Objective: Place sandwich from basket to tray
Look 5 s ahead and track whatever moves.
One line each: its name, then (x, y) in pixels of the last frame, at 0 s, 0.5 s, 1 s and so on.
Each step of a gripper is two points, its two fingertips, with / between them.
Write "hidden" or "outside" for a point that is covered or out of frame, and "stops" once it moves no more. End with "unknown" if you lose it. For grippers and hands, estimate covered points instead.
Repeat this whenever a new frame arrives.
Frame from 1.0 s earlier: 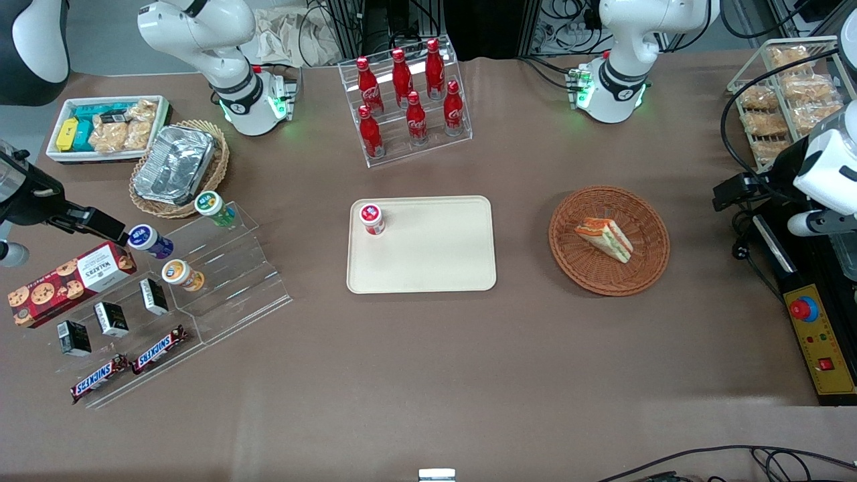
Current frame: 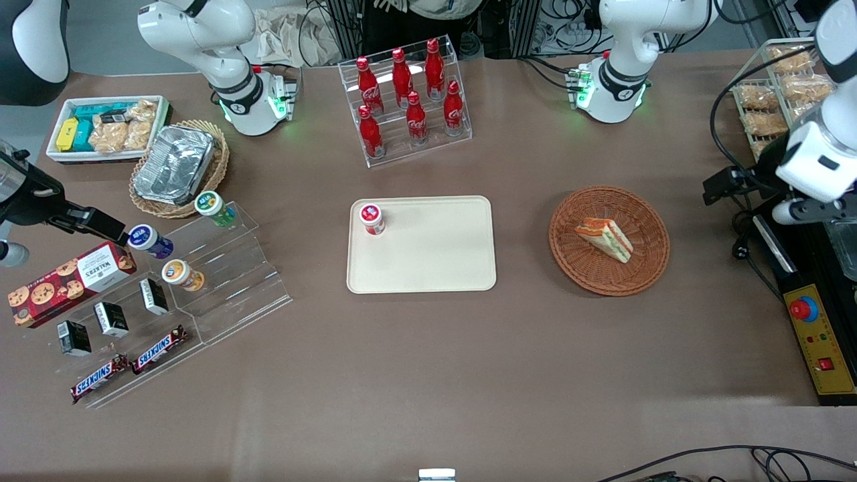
wrapped triangular sandwich: (605, 238) (605, 238) (605, 238) (605, 238) (605, 238) (605, 238) (605, 238) (605, 238) (605, 238) (614, 235) (638, 227)
gripper: (706, 200)/(756, 195) (673, 196)/(717, 188) (653, 200)/(689, 184) (637, 204)/(668, 184) (632, 223)/(653, 198) (616, 244)/(630, 215) (605, 249)/(618, 220) (601, 250)/(613, 222) (602, 246)/(609, 230) (607, 240)/(611, 232) (635, 226)/(640, 221)

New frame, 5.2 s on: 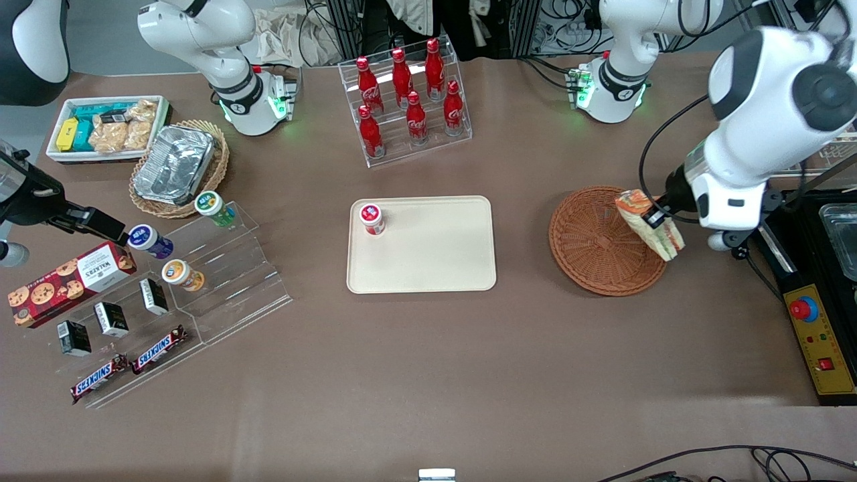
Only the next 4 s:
wrapped triangular sandwich: (649, 224) (648, 222) (619, 219) (577, 220) (532, 230) (487, 242) (475, 247) stops
gripper: (647, 221)/(652, 216) (647, 220)/(653, 215) (612, 210)/(619, 207) (572, 210)/(579, 207) (530, 214)/(537, 213) (473, 228)/(479, 228) (465, 231)/(471, 232) (470, 238)/(483, 239) (494, 257)/(532, 254)

